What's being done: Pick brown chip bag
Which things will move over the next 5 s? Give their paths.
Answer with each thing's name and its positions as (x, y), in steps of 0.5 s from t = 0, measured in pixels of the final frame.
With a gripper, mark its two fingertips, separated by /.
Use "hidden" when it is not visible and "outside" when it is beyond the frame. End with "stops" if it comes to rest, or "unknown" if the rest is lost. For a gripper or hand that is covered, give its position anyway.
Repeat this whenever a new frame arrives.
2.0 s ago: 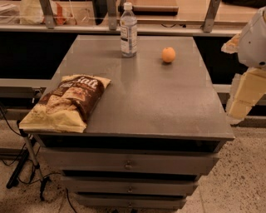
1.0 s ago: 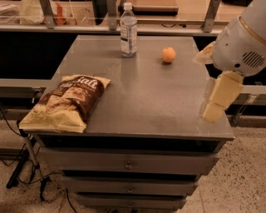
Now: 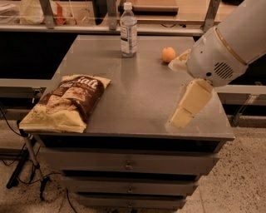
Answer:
brown chip bag: (67, 103) (67, 103) (67, 103) (67, 103) (67, 103) (65, 95) (64, 88) (65, 86) (66, 84) (66, 85) (67, 86)
robot gripper with yellow fingers: (170, 129)/(169, 66) (144, 129)/(149, 67) (116, 129)/(126, 69) (97, 133)/(111, 73) (84, 134)/(100, 77) (82, 123)/(93, 89) (84, 109)/(88, 101) (87, 104)/(90, 100) (88, 99)/(90, 96) (87, 102)/(92, 88) (84, 113)/(94, 76)

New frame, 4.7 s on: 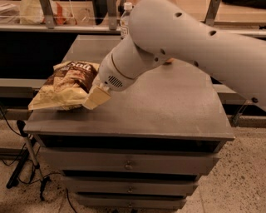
brown chip bag: (67, 86) (67, 86) (67, 86) (67, 86) (67, 86) (66, 87) (64, 87) (65, 86) (73, 82) (83, 75) (91, 63)
robot gripper with yellow fingers: (85, 106)/(93, 83) (83, 116)/(95, 72) (73, 117)/(88, 67) (60, 116)/(77, 66) (57, 118)/(74, 69) (58, 115)/(74, 74) (64, 107)/(73, 83) (70, 98)/(74, 87) (80, 85)/(83, 78) (90, 70)/(93, 64) (97, 54)/(100, 48)

